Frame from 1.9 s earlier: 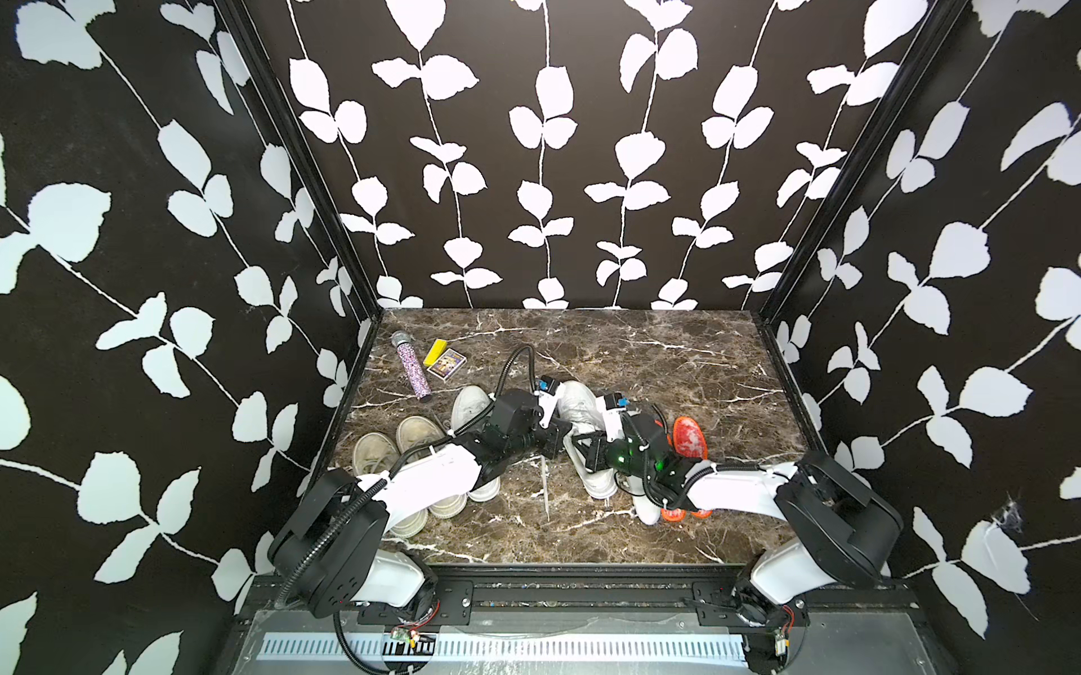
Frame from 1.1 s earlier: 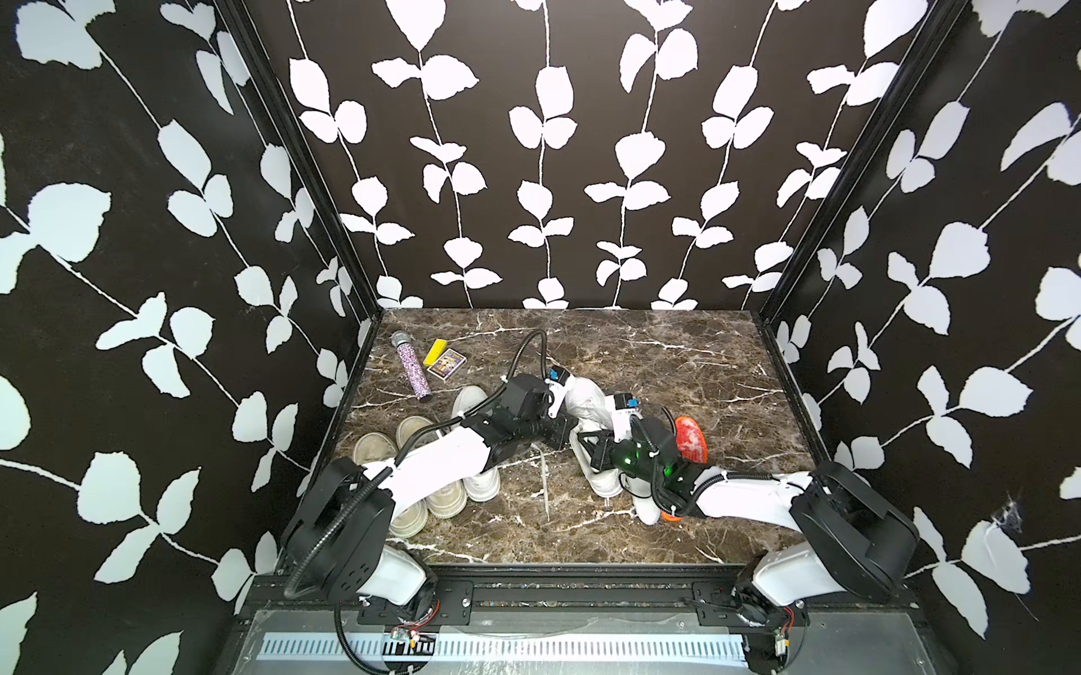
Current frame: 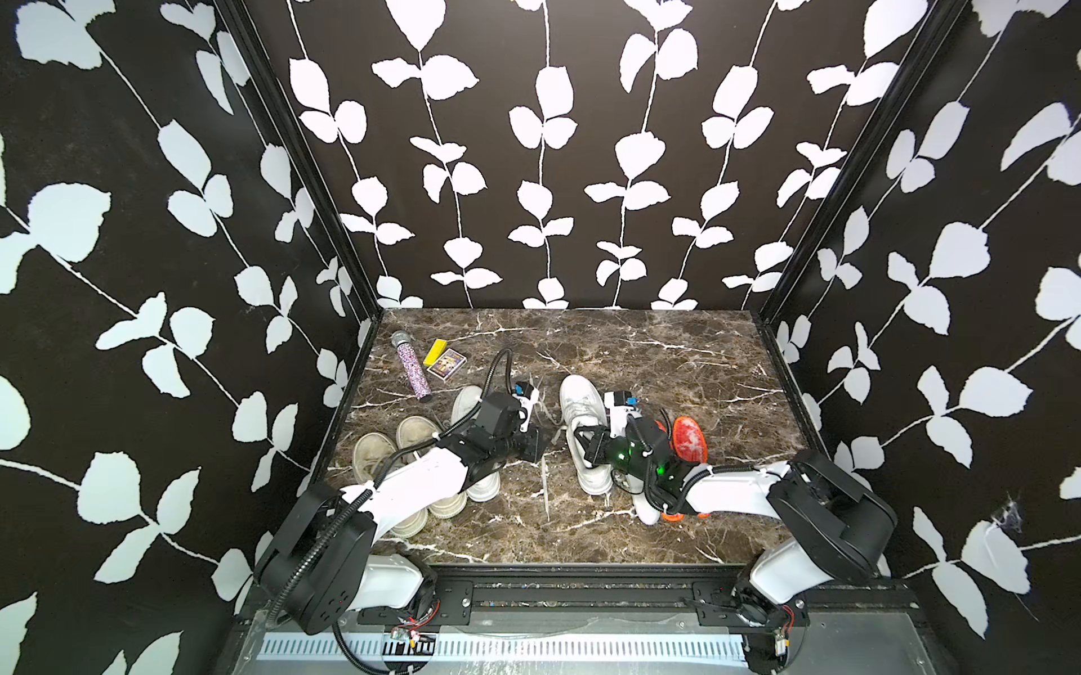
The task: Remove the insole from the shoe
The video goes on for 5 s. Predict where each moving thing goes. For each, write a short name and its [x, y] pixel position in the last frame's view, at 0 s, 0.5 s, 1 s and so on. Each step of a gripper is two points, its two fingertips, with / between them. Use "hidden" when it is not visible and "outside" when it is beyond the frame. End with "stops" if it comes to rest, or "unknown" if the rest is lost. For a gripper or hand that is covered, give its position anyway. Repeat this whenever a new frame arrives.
left gripper: [556, 424]/[544, 452] [573, 435]/[556, 459] [574, 435]/[561, 456] [570, 433]/[560, 446] [565, 430]/[556, 439] [569, 426]/[560, 435] [579, 432]/[570, 442] [580, 434]/[571, 444] [574, 438]/[566, 447] stops

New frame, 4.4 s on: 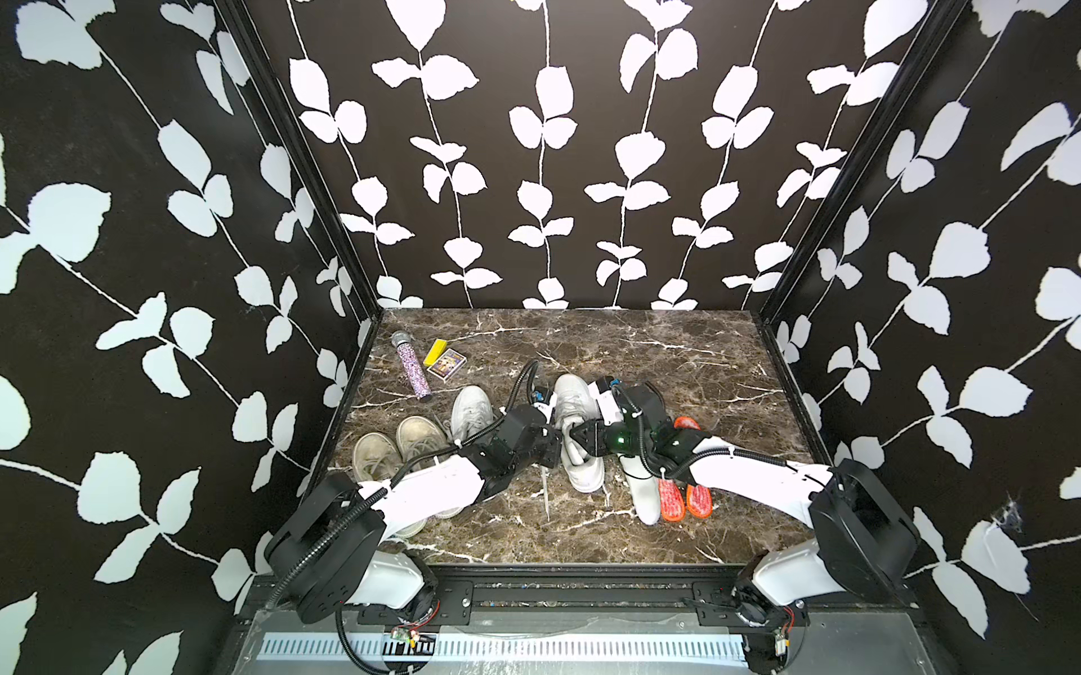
white sneaker: [578, 432] [577, 432] [576, 432] [574, 434] [573, 430] [552, 423] [530, 422] [512, 435] stops
white insole: [576, 434] [575, 434] [574, 434] [573, 435] [571, 427] [581, 404] [593, 397] [598, 425] [596, 445] [596, 459] [597, 466]
left gripper: [568, 440]/[559, 449] [566, 440]/[558, 449] [566, 440]/[557, 449] [564, 442]/[556, 451] [559, 435]/[551, 444] [544, 427]/[535, 434] [528, 422]/[518, 429] [512, 437]/[500, 442] [506, 442]/[492, 447] [501, 438]/[486, 442] [487, 430]/[471, 433]
right gripper: [569, 432]/[573, 440] [566, 440]/[569, 448] [562, 444]/[566, 452] [562, 444]/[566, 452] [559, 427]/[562, 434] [581, 423]/[583, 430] [599, 425]/[601, 431] [604, 446]/[607, 454] [600, 465]/[605, 473] [595, 475]/[605, 483] [617, 461]/[629, 468]

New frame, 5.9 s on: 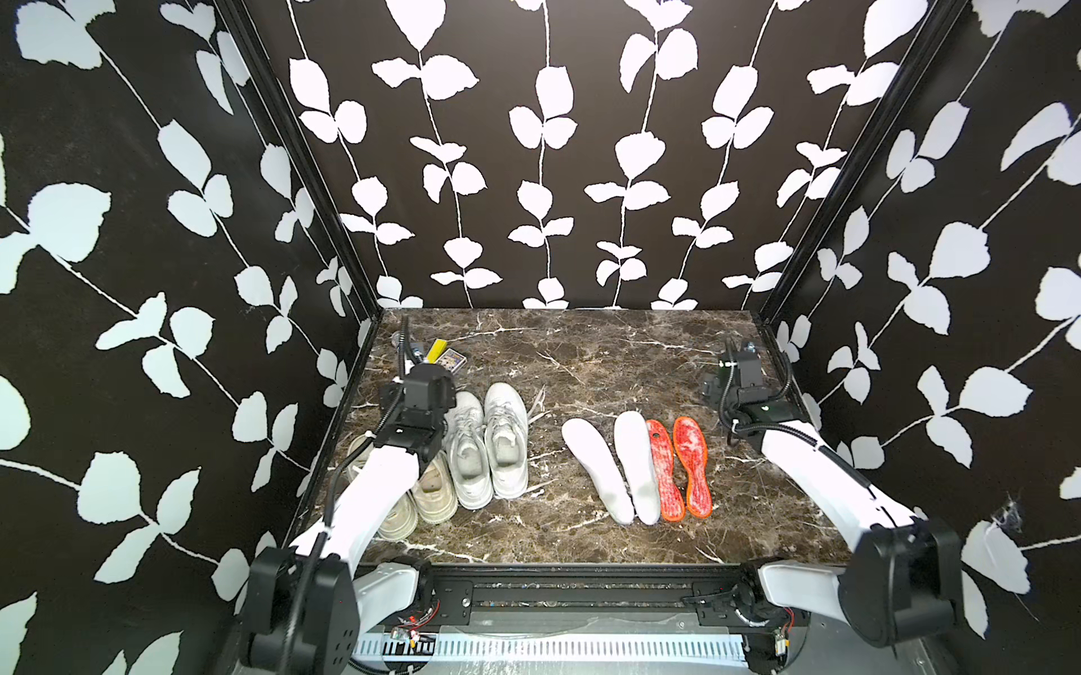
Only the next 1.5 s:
right gripper: [704, 393]/[718, 397] [700, 404]/[715, 407] [695, 414]/[711, 417] [692, 420]/[709, 424]

